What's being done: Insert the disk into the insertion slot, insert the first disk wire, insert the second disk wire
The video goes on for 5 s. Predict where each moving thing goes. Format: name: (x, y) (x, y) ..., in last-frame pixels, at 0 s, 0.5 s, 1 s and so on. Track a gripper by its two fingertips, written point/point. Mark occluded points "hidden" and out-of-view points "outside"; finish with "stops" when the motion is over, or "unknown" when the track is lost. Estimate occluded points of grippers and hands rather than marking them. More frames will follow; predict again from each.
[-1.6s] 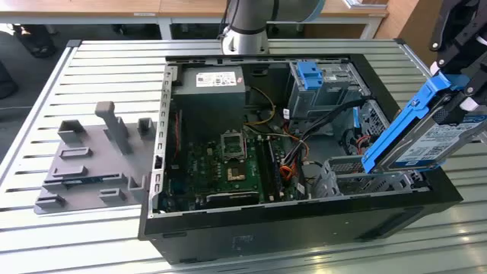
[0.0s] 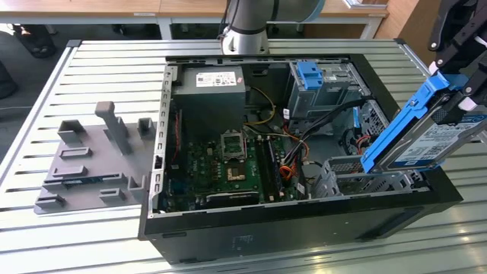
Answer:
hard disk in blue caddy: (439, 125) (437, 125) (434, 124) (432, 124) (428, 124) (424, 124) (419, 124) (416, 124) (414, 125) (411, 125) (409, 126)
gripper: (426, 99)/(441, 118) (425, 100)/(439, 118) (422, 100)/(437, 118) (419, 99)/(433, 118) (415, 98)/(429, 117) (411, 98)/(425, 117) (406, 99)/(419, 117) (403, 99)/(415, 117) (400, 100)/(412, 117) (397, 101)/(409, 118) (396, 102)/(408, 119)

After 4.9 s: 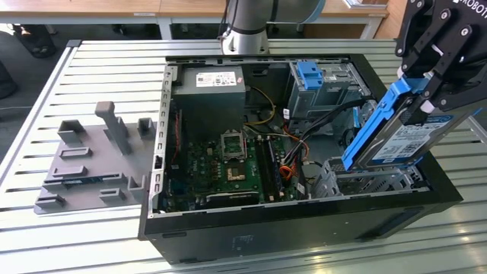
hard disk in blue caddy: (409, 126) (408, 126) (407, 127) (406, 127) (405, 128) (403, 128) (401, 128) (398, 128) (395, 128) (393, 130) (391, 131)
gripper: (396, 101)/(409, 119) (396, 102)/(408, 120) (395, 103)/(407, 120) (394, 104)/(405, 121) (392, 104)/(404, 121) (390, 105)/(401, 122) (387, 105)/(398, 122) (384, 105)/(395, 122) (382, 105)/(392, 122) (379, 107)/(389, 123) (377, 109)/(387, 125)

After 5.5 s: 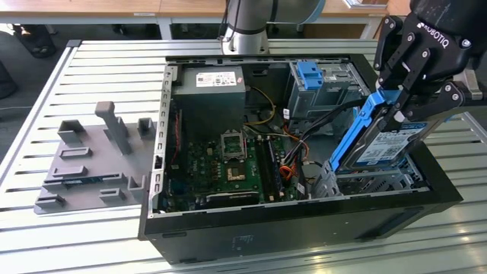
hard disk in blue caddy: (390, 132) (389, 134) (388, 135) (387, 136) (385, 137) (384, 139) (384, 140) (382, 141) (382, 142) stops
gripper: (376, 110)/(386, 127) (376, 112)/(385, 128) (375, 113)/(384, 129) (374, 114)/(383, 131) (373, 116)/(382, 132) (372, 117)/(381, 133) (371, 119)/(380, 135) (370, 120)/(379, 136) (369, 121)/(378, 138) stops

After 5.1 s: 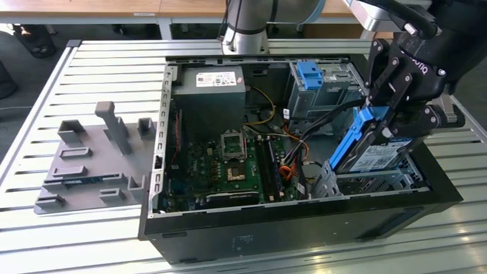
hard disk in blue caddy: (380, 145) (379, 146) (378, 147) (377, 148) (376, 149) (376, 151) (375, 152) (374, 153) (373, 154) stops
gripper: (367, 125)/(376, 141) (367, 126)/(375, 142) (366, 127)/(374, 143) (365, 128)/(373, 144) (364, 129)/(373, 145) (364, 130)/(372, 146) (363, 131)/(371, 147) (362, 133)/(370, 149) (361, 134)/(369, 150) stops

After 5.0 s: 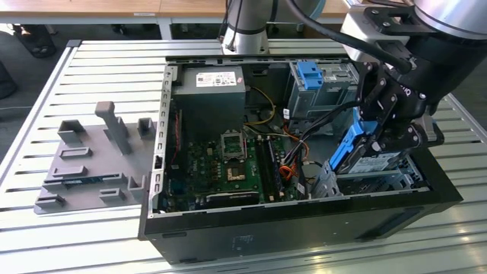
hard disk in blue caddy: (371, 157) (370, 158) (369, 159) (369, 160) (368, 161) (368, 162) (367, 163) (367, 163) stops
gripper: (359, 137)/(367, 153) (359, 138)/(366, 154) (358, 139)/(366, 155) (358, 140)/(365, 155) (357, 141)/(364, 156) (356, 142)/(364, 157) (356, 143)/(363, 158) (355, 144)/(362, 159) stops

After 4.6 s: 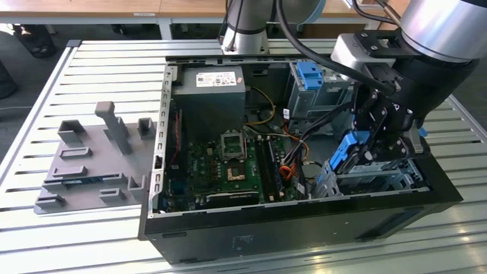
hard disk in blue caddy: (365, 165) (364, 166) (362, 170) (358, 177) (354, 185) stops
gripper: (354, 146)/(361, 161) (353, 147)/(360, 162) (353, 148)/(359, 163) (352, 148)/(359, 164) (351, 144)/(361, 167) (351, 146)/(360, 166) (354, 153)/(357, 160) (355, 156)/(355, 156) stops

